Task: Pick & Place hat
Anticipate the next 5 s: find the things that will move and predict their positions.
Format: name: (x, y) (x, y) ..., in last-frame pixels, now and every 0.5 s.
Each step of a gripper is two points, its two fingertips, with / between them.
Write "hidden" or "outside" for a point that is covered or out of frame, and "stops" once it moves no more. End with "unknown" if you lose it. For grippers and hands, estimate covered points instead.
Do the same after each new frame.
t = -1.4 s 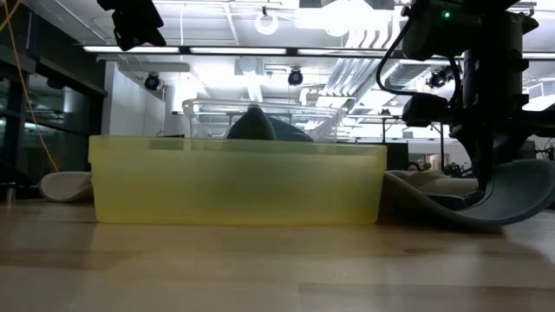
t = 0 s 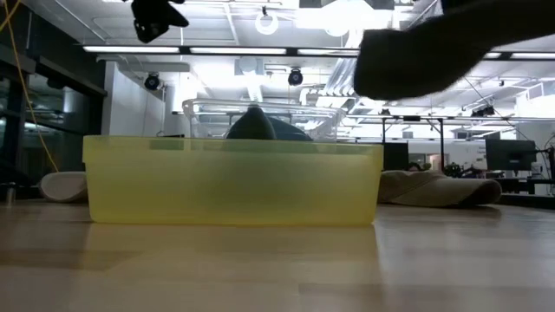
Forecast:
gray baseball cap: (460, 42) (425, 13) (360, 10) (334, 17) (303, 22) (283, 13) (275, 12) (267, 10) (267, 10) (267, 14) (267, 19)
robot's left gripper: (186, 23)/(184, 5) (238, 14)/outside (267, 12)/outside (274, 25)/outside (278, 30)/outside (275, 37)/outside (271, 47)/(280, 19) (274, 32)/(275, 32) (274, 32)/(274, 32) (275, 38)/(275, 38) (274, 38)/(274, 38)
robot's right gripper: (455, 34)/(456, 34) (406, 15)/(406, 16) (361, 6)/(361, 7) (339, 6)/(339, 7) (312, 22)/(312, 23) outside outside outside outside/(284, 4) outside (354, 11)/(360, 19)

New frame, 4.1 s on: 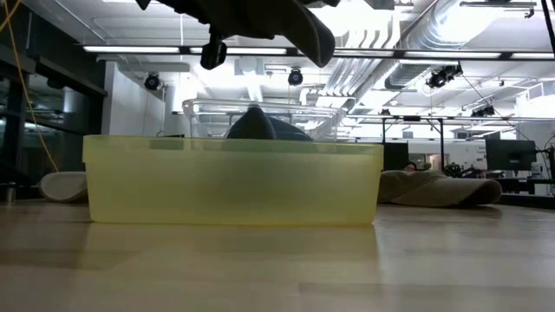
gray baseball cap: (267, 10) (267, 15) (267, 20) (268, 22) (268, 22) (269, 22) (271, 24) (272, 26) (278, 27) (284, 29) (291, 30)
robot's left gripper: (275, 32)/(275, 32) (274, 40)/(274, 40) (272, 41)/(272, 41) (268, 47)/(268, 47) (268, 47)/(268, 47) (268, 47)/(268, 47) (268, 47)/(268, 47) (269, 47)/(269, 47) (269, 46)/(272, 36) (256, 38)/(262, 9) (221, 6)/outside
robot's right gripper: outside/(292, 6) outside (349, 17)/(354, 25) outside outside (267, 13)/(270, 11) (267, 27)/(269, 27) (270, 30)/(271, 30) (275, 36)/(275, 37) (290, 44)/(291, 44) (305, 20)/(305, 22)

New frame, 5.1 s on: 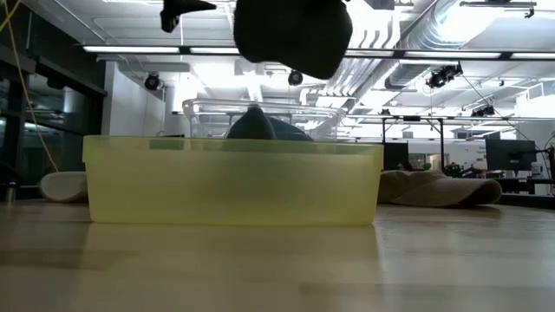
gray baseball cap: (292, 30) (272, 54) (253, 65) (250, 80) (255, 102) (260, 120) (257, 128) (255, 128) (252, 138) stops
robot's right gripper: (302, 12)/(301, 14) (281, 36)/(280, 38) (267, 56)/(266, 58) (266, 73)/(265, 74) (270, 85)/(269, 86) (277, 119)/(276, 120) (267, 122)/(265, 123) (266, 118)/(264, 120) (262, 90)/(260, 92) (252, 84)/(252, 85) (243, 96)/(243, 96)

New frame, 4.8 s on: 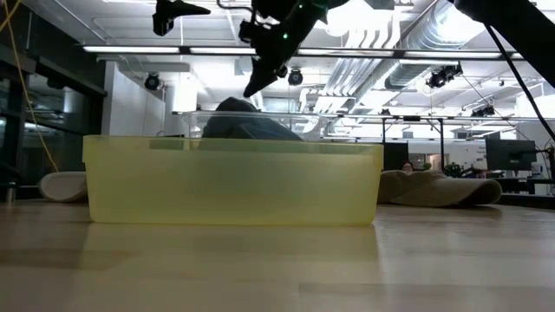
robot's left gripper: (210, 10)/outside (210, 10)/outside (210, 11)/outside (207, 16)/outside (208, 16)/outside (202, 26)/outside (195, 29)/outside (187, 22)/outside stops
robot's right gripper: (245, 94)/(245, 94) (236, 110)/(236, 110) (232, 114)/(232, 114) (253, 96)/(253, 96) (304, 87)/(304, 87) (331, 96)/(332, 96) (351, 95)/(351, 95) (392, 115)/(392, 115) (420, 112)/(420, 112) (452, 116)/(452, 116) (460, 112)/(460, 112)

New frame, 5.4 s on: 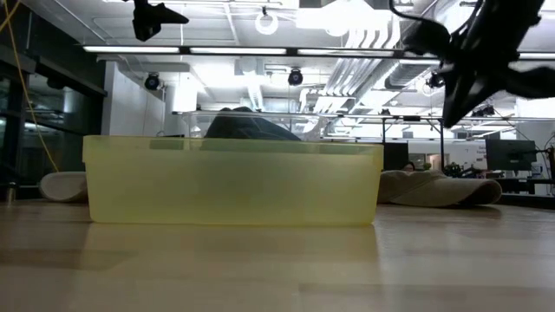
beige baseball cap: (432, 189) (432, 189) (432, 189) (430, 188) (428, 186) (420, 187) (413, 187) (408, 188) stops
robot's right gripper: (446, 131)/(446, 131) (477, 179)/(477, 179) (488, 182)/(500, 183) (468, 180)/(507, 184) (445, 190)/(485, 200) (438, 186)/(469, 194) (439, 185)/(449, 187) (441, 187)/(441, 187) (442, 174)/(442, 174) (399, 120)/(399, 121) (390, 141)/(402, 144)

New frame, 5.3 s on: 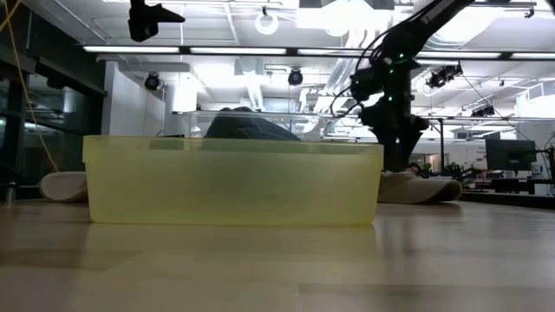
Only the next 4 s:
beige baseball cap: (408, 188) (408, 189) (407, 189) (403, 184) (401, 159) (393, 109) (369, 60) (345, 30) (323, 26)
robot's left gripper: (184, 18)/outside (184, 21)/outside (184, 22)/outside (184, 23)/outside (184, 23)/outside (184, 23)/outside (191, 25)/outside (211, 31)/outside (230, 21)/outside
robot's right gripper: (387, 163)/(403, 164) (387, 185)/(406, 185) (386, 195)/(398, 196) (392, 195)/(392, 195) (396, 158)/(396, 158) (388, 97)/(388, 97) (365, 56)/(365, 56) (348, 10)/(348, 10) (317, 15)/(317, 15)

